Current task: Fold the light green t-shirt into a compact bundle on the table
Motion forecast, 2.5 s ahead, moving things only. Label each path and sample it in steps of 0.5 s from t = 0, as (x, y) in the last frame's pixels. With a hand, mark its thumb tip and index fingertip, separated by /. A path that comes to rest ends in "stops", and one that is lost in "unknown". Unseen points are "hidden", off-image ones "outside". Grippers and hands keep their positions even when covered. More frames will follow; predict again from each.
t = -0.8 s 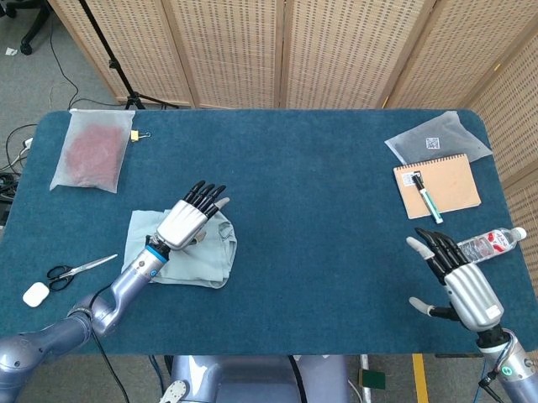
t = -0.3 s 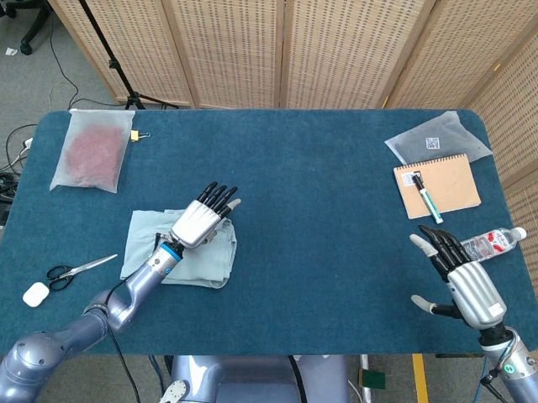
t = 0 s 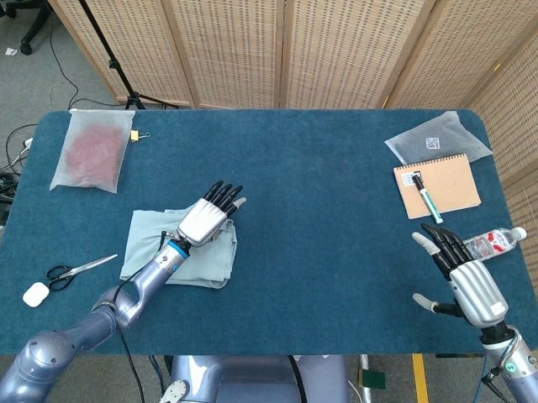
left robot hand: (219, 231)/(245, 199) (224, 226)/(248, 193) (219, 228)/(243, 192) (200, 226)/(222, 184) (128, 245)/(126, 194) (84, 256)/(68, 200)
right robot hand: (414, 296)/(414, 234) (415, 295)/(414, 233) (414, 296)/(413, 235) (411, 300)/(409, 239) (418, 294)/(420, 234) (423, 290)/(426, 231)

